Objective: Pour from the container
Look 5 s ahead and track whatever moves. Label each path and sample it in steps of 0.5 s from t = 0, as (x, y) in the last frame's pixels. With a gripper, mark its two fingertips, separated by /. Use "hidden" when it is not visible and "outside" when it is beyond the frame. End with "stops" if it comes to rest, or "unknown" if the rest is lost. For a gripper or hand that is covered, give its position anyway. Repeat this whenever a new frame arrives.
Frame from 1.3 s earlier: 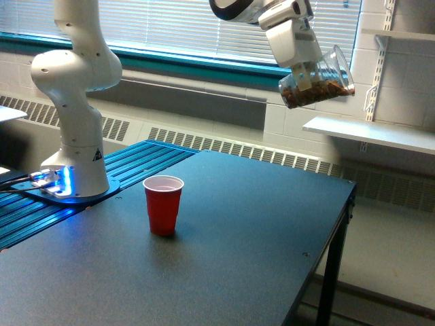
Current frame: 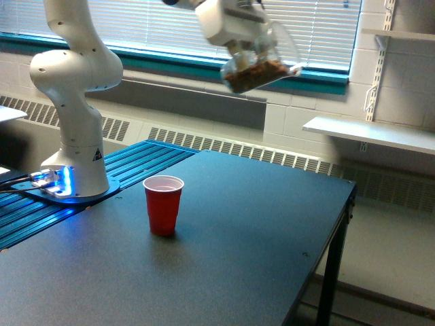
clear plastic cup: (261, 60) (223, 66) (194, 80) (175, 90) (160, 99) (149, 109) (143, 112) (143, 113) (140, 113) (132, 113) (131, 117)
almonds: (257, 75) (217, 81) (188, 94) (169, 103) (154, 111) (143, 119) (137, 122) (138, 123) (136, 123) (129, 123) (129, 127)
gripper: (254, 74)/(256, 74) (216, 77)/(219, 78) (187, 92)/(190, 92) (168, 100)/(171, 100) (154, 110)/(157, 110) (143, 116)/(146, 116) (138, 120)/(140, 120) (139, 120)/(141, 120) (136, 119)/(138, 119) (126, 118)/(128, 119) (126, 121)/(128, 121)

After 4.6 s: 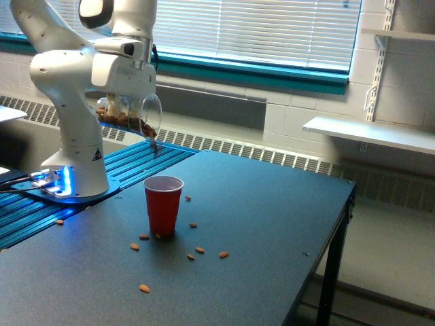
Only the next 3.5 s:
clear plastic cup: (130, 113) (132, 118) (135, 123) (135, 126) (134, 130) (136, 134) (139, 139) (141, 141)
almonds: (127, 123) (130, 128) (133, 133) (135, 137) (136, 142) (138, 148) (142, 153) hidden
gripper: (125, 119)/(127, 119) (126, 122)/(128, 122) (129, 126)/(131, 126) (131, 129)/(132, 129) (129, 132)/(130, 132) (130, 136)/(132, 136) (135, 141)/(136, 141) (137, 143)/(138, 143)

